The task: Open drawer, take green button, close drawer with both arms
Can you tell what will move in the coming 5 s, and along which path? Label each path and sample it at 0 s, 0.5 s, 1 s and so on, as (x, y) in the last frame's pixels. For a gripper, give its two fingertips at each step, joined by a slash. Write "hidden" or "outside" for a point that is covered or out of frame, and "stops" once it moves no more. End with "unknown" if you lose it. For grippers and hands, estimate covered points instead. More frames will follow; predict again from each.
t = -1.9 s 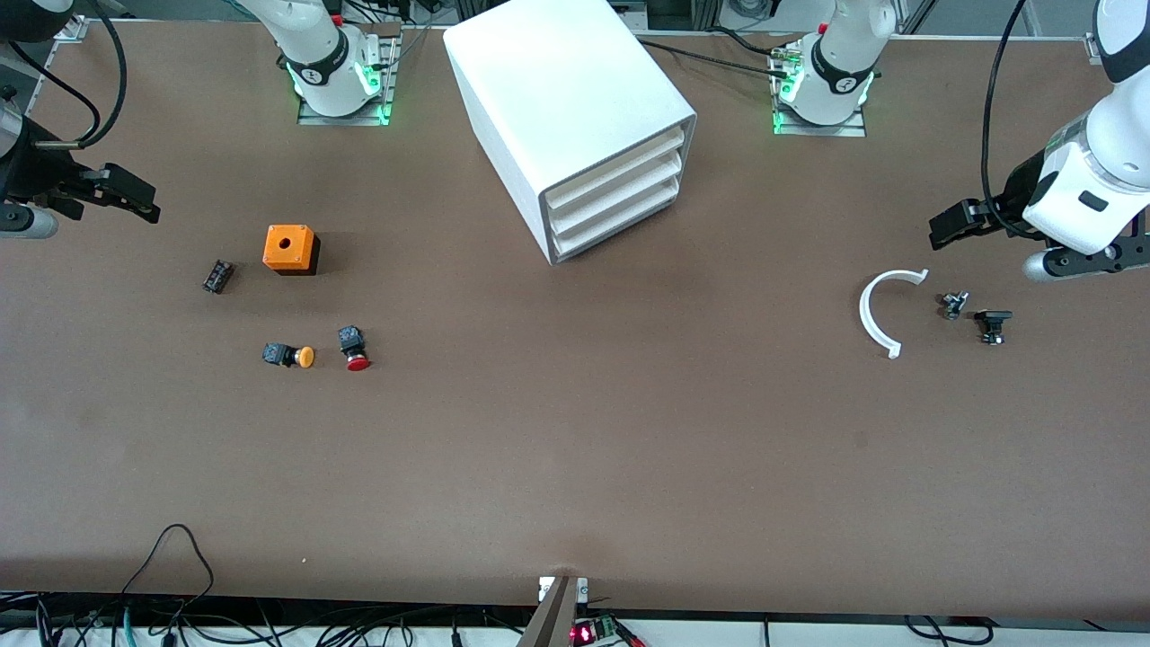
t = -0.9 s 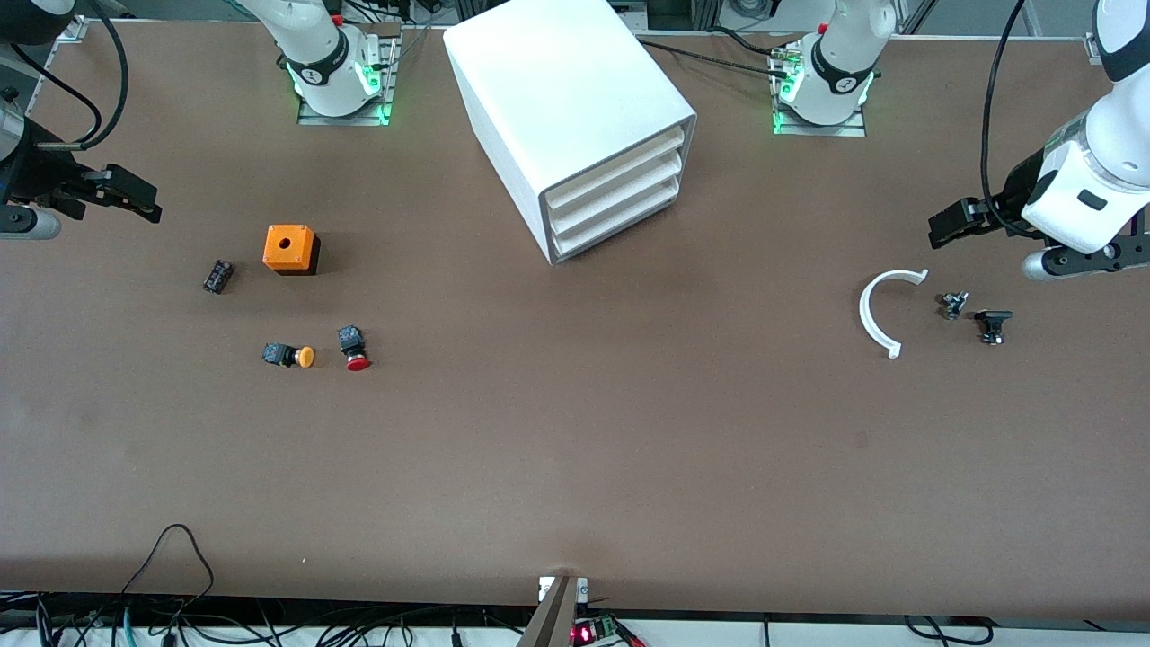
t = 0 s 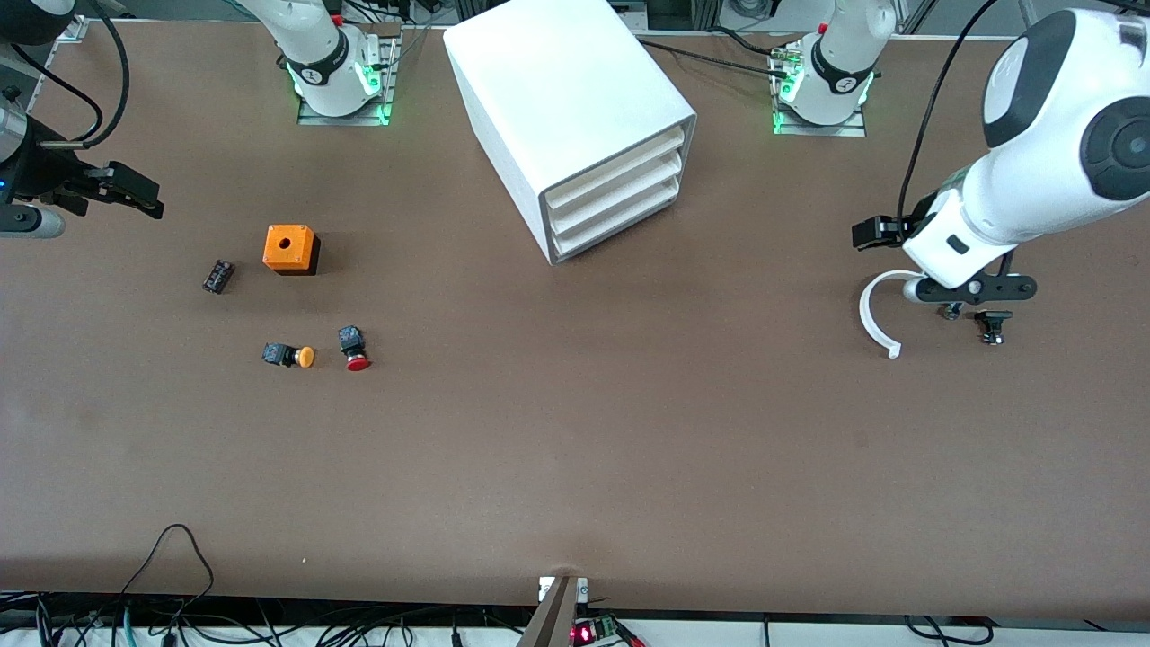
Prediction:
white bottom drawer: (586, 174) (586, 174) (586, 174) (586, 174) (586, 174) (600, 194) (633, 242) (638, 248) (643, 254) stops
robot's left gripper: (861, 243)/(927, 241) (774, 266)/(822, 266) (688, 235)/(723, 244) (650, 195)/(679, 207) (643, 193)/(657, 200) (659, 219)/(670, 225) (694, 268)/(703, 272) (723, 301)/(750, 312) (824, 325)/(863, 341) (963, 239)/(1031, 259) (975, 228)/(1047, 242)
robot's right gripper: (88, 209)/(158, 213) (88, 209)/(158, 213) (90, 212)/(160, 215) (121, 214)/(184, 215) (182, 234)/(243, 229) (239, 274)/(301, 262) (311, 301)/(371, 282) (471, 289)/(519, 254) (588, 270)/(617, 226) (618, 282)/(633, 236) (617, 285)/(624, 241)

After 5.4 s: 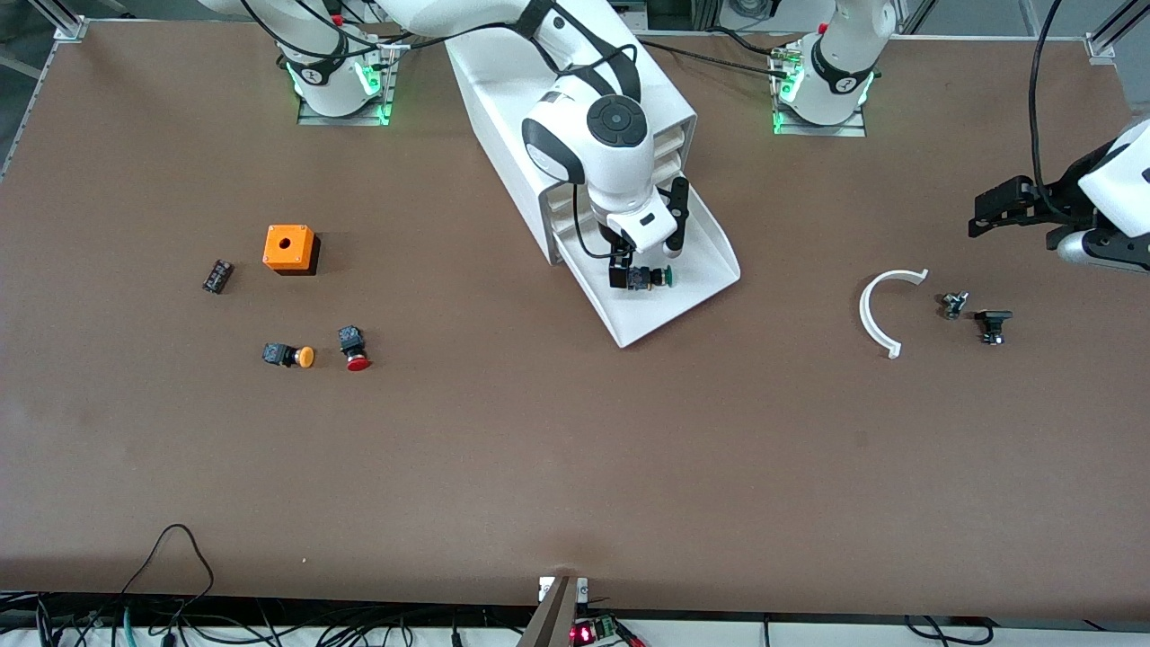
white bottom drawer: (645, 257) (645, 257) (645, 257) (645, 257) (645, 257) (645, 257) (645, 257) (645, 257) (645, 257) (640, 250) (629, 235)
green push button: (649, 277) (649, 277) (649, 277) (649, 277) (649, 277) (651, 275) (662, 271) (641, 291) (540, 333) (449, 349) (429, 338)
robot's left gripper: (973, 230)/(1045, 242) (974, 231)/(1046, 242) (974, 232)/(1046, 242) (974, 232)/(1046, 242) (974, 232)/(1046, 243) (975, 234)/(1046, 244) (979, 237)/(1050, 246) (976, 239)/(1046, 249) (899, 288)/(956, 298) (768, 341)/(817, 336) (697, 321)/(741, 310)
robot's right gripper: (620, 284)/(627, 239) (635, 295)/(640, 252) (636, 298)/(641, 255) (638, 296)/(641, 253) (636, 296)/(639, 256) (638, 291)/(639, 265) (646, 286)/(648, 267) (644, 293)/(653, 274) (514, 347)/(536, 331) (399, 337)/(423, 330) (386, 327)/(408, 325)

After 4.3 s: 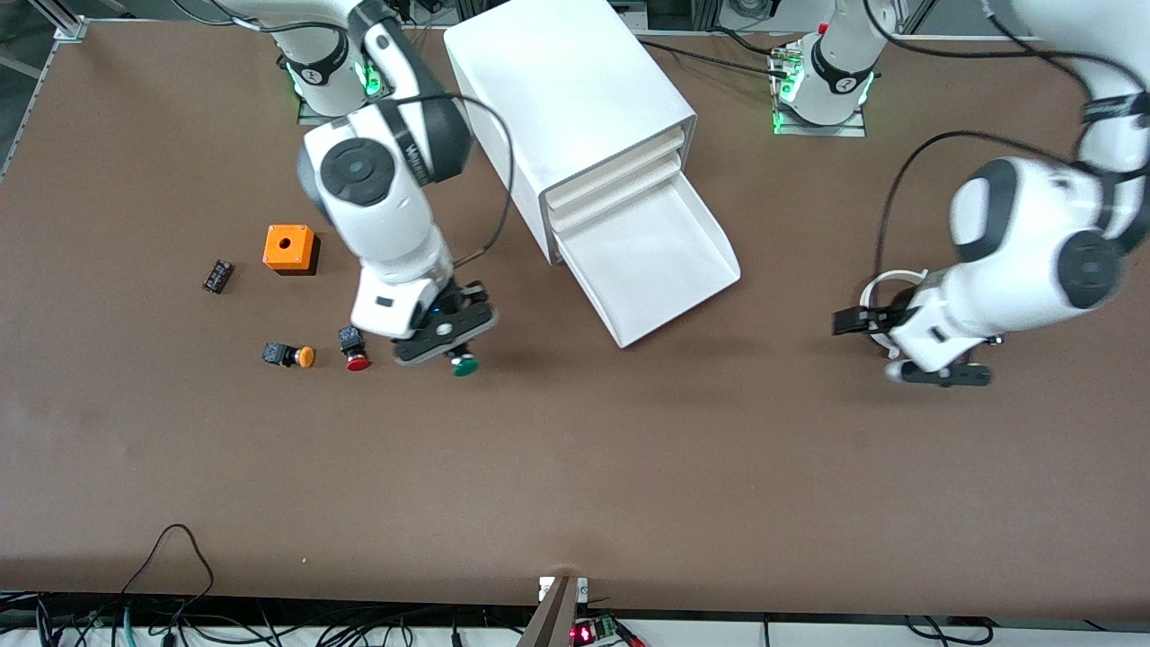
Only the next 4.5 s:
white bottom drawer: (645, 257) (634, 242) (623, 227) (608, 204) (589, 179) stops
green push button: (458, 354) (438, 343) (418, 332) (406, 325) stops
robot's left gripper: (830, 331)/(883, 333) (719, 337)/(764, 328) (684, 307)/(727, 296) (648, 260)/(693, 256) (639, 231)/(684, 230) (631, 216)/(676, 217) (668, 265)/(717, 259) (803, 273)/(862, 272) (956, 181)/(1030, 187) (950, 201)/(1023, 207)
robot's right gripper: (437, 349)/(461, 338) (386, 331)/(409, 327) (390, 320)/(411, 318) (377, 324)/(418, 321) (348, 326)/(403, 324) (275, 310)/(337, 314) (156, 277)/(222, 293) (71, 232)/(142, 244) (89, 217)/(159, 219) (91, 205)/(161, 209)

